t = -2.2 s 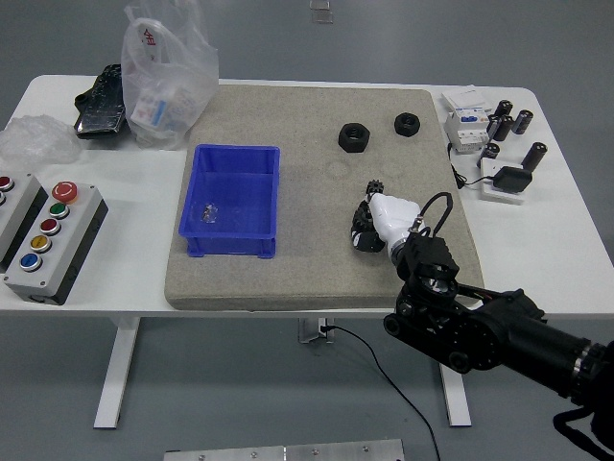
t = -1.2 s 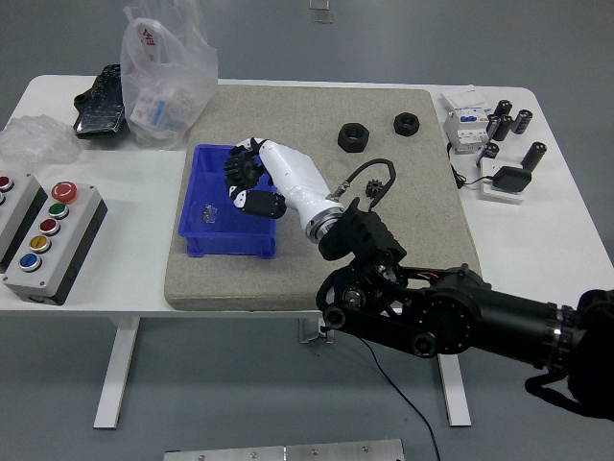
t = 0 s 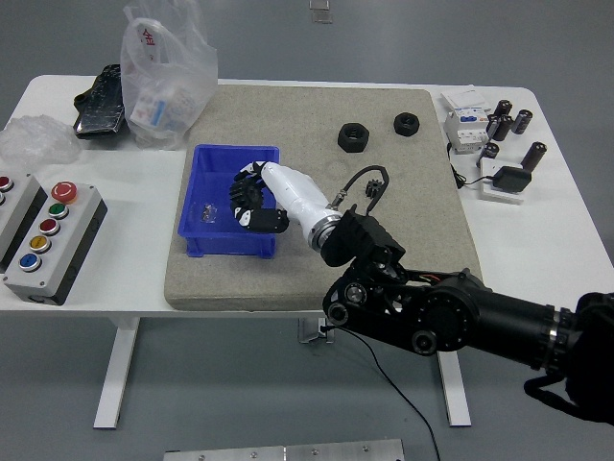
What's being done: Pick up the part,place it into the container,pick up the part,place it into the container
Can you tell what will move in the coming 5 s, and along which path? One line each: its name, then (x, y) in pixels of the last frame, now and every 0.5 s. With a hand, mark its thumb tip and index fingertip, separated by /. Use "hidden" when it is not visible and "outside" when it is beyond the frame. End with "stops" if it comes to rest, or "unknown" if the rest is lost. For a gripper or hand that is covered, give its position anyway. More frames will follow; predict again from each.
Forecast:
large black gear: (247, 195) (197, 227) stops
small black gear: (374, 188) (374, 188) (374, 188) (374, 188) (374, 188) (367, 192) (357, 195) (358, 193) (358, 193) (354, 194) (346, 199)
white and black robot hand: (237, 210)/(236, 178) (244, 200)/(255, 155) (360, 176)/(378, 140) (368, 199)/(388, 169) (366, 200)/(378, 181) (362, 199)/(368, 177) (351, 198)/(352, 170) (360, 199)/(379, 173) (333, 200)/(373, 169) (318, 205)/(350, 181) (317, 200)/(342, 179)

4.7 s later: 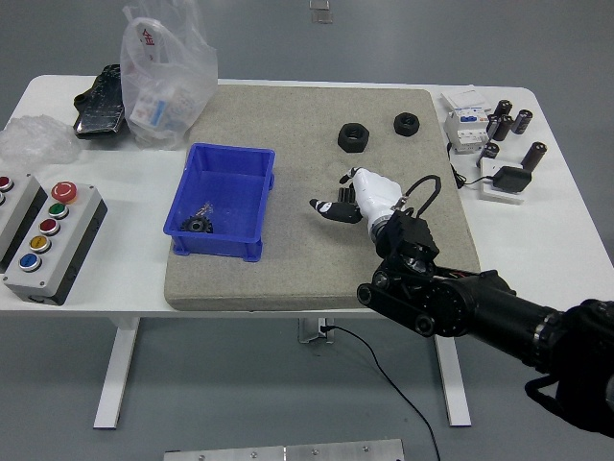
small black gear: (346, 196) (346, 202) (346, 202) (346, 202) (346, 203) (339, 196) (284, 176) (251, 183) (241, 208) (247, 231) (247, 231)
white and black robot hand: (311, 202)/(341, 181) (320, 199)/(343, 178) (332, 207)/(356, 186) (337, 212)/(358, 190) (341, 212)/(350, 193) (336, 206)/(341, 186) (283, 188)/(286, 164) (251, 196)/(253, 170) (235, 203)/(239, 175) (266, 180)/(276, 150) (366, 127)/(381, 104)

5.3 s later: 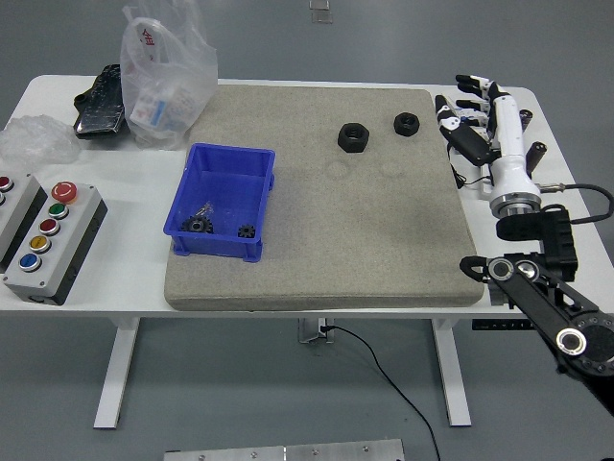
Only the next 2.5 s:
white and black robot hand: (439, 98)/(457, 78) (541, 84)/(558, 68) (570, 78)/(586, 64) (588, 80)/(602, 68) (604, 77)/(611, 68) (612, 81)/(612, 71)

